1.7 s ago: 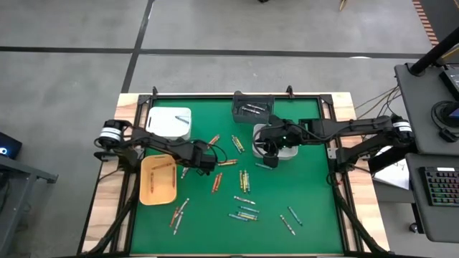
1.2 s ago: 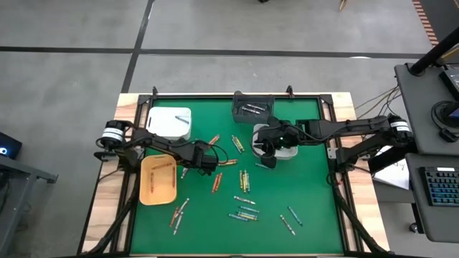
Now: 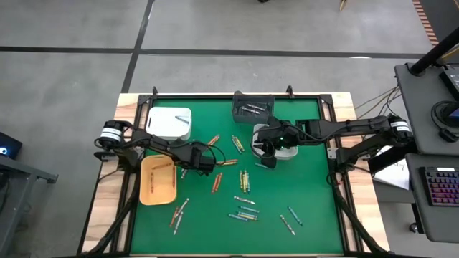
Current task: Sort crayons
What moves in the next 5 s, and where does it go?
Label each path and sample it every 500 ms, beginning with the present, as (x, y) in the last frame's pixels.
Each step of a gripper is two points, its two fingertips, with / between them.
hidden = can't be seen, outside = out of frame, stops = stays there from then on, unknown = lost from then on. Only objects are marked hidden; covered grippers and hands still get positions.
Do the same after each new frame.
black crayon: hidden hidden hidden (225, 153) (231, 151) (241, 148) (241, 145) (242, 130) (246, 108) stops
robot's left gripper: (190, 153)/(192, 156) (192, 155)/(192, 155) (205, 150)/(205, 150) (225, 152)/(225, 152) (226, 148)/(226, 148) (241, 147)/(241, 147) (243, 144)/(243, 145) (233, 138)/(236, 147) (217, 136)/(219, 144) (214, 135)/(217, 143) (209, 140)/(213, 147)
robot's right gripper: (254, 146)/(254, 144) (254, 146)/(254, 144) (254, 147)/(254, 144) (242, 151)/(242, 149) (240, 156)/(240, 148) (240, 154)/(239, 146) (239, 151)/(239, 148) (241, 134)/(242, 134) (252, 105)/(252, 105) (255, 106)/(255, 103) (254, 104)/(255, 100)

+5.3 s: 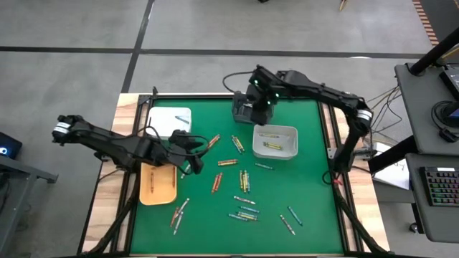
orange crayon: (227, 161) (227, 161) (227, 161) (227, 161) (227, 161) (227, 161) (227, 161) (227, 161) (226, 158) (217, 156) hidden
robot's left gripper: (203, 144)/(207, 150) (207, 158)/(211, 163) (207, 154)/(211, 160) (217, 154)/(219, 161) (224, 154)/(225, 161) (224, 154)/(225, 160) (224, 155)/(225, 161) (225, 156)/(226, 162) (224, 154)/(224, 155) (210, 156)/(210, 156) (165, 170)/(165, 170)
robot's right gripper: (252, 112)/(253, 108) (251, 144)/(251, 139) (249, 159)/(249, 154) (246, 163)/(246, 158) stops

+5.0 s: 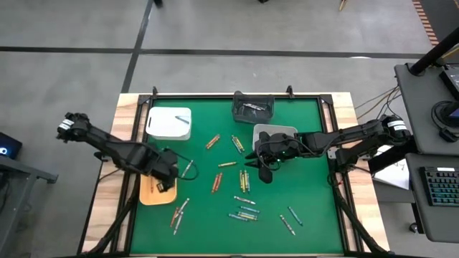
robot's left gripper: (165, 170)/(165, 170) (152, 175)/(152, 175) (150, 172)/(151, 174) (152, 173)/(153, 174) (153, 173)/(154, 175) (168, 168)/(169, 169) (195, 162)/(196, 164) (203, 162)/(203, 163) (214, 169)/(214, 169) (211, 162)/(211, 162) (198, 148)/(198, 148)
robot's right gripper: (245, 164)/(245, 159) (245, 164)/(245, 159) (245, 164)/(245, 159) (245, 164)/(245, 159) (245, 164)/(245, 159) (244, 163)/(245, 158) (244, 163)/(245, 158) (245, 163)/(245, 158) (235, 161)/(235, 156) (224, 166)/(224, 161) (223, 168)/(223, 163)

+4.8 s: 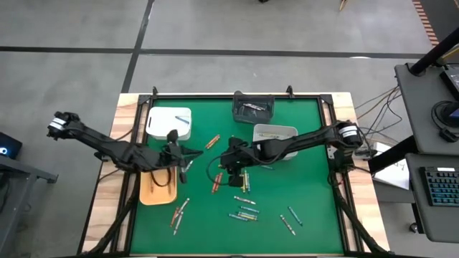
robot's right gripper: (222, 168)/(222, 163) (224, 169)/(224, 164) (222, 170)/(221, 165) (223, 165)/(223, 160) (223, 165)/(223, 163) (223, 164)/(223, 164) (221, 157)/(221, 157) (244, 148)/(244, 148) (264, 143)/(264, 143) (267, 140)/(267, 140) (261, 140)/(262, 137)

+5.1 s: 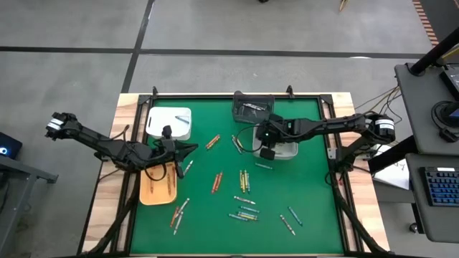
robot's left gripper: (198, 145)/(198, 145) (202, 148)/(202, 148) (206, 151)/(206, 151) (207, 151)/(207, 151) (207, 151)/(207, 151) (208, 152)/(208, 152) (211, 151)/(211, 151) (212, 150)/(212, 150) (214, 154)/(214, 154) (217, 155)/(217, 155) (206, 159)/(206, 159)
robot's right gripper: (260, 139)/(261, 136) (248, 135)/(249, 133) (240, 145)/(241, 143) (240, 146)/(241, 143) stops

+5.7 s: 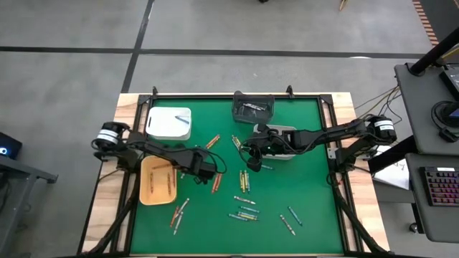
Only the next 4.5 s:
gray-wrapped crayon: (187, 169) (187, 169) (187, 169) (186, 168) hidden (220, 151) (220, 151) (221, 149) (224, 141) (229, 130)
robot's left gripper: (189, 161)/(190, 162) (188, 160)/(191, 164) (190, 162)/(192, 165) (193, 162)/(193, 163) (213, 152)/(213, 152) (221, 152)/(221, 152) (220, 151)/(220, 151) (223, 149)/(223, 149) (219, 144)/(219, 149) (205, 137)/(206, 145)
robot's right gripper: (242, 149)/(243, 146) (242, 149)/(243, 146) (242, 149)/(243, 146) (242, 149)/(243, 146) (242, 149)/(243, 146) (231, 154)/(232, 152) (225, 157)/(226, 150) (217, 157)/(217, 149) (218, 153)/(218, 153) (238, 114)/(238, 114)

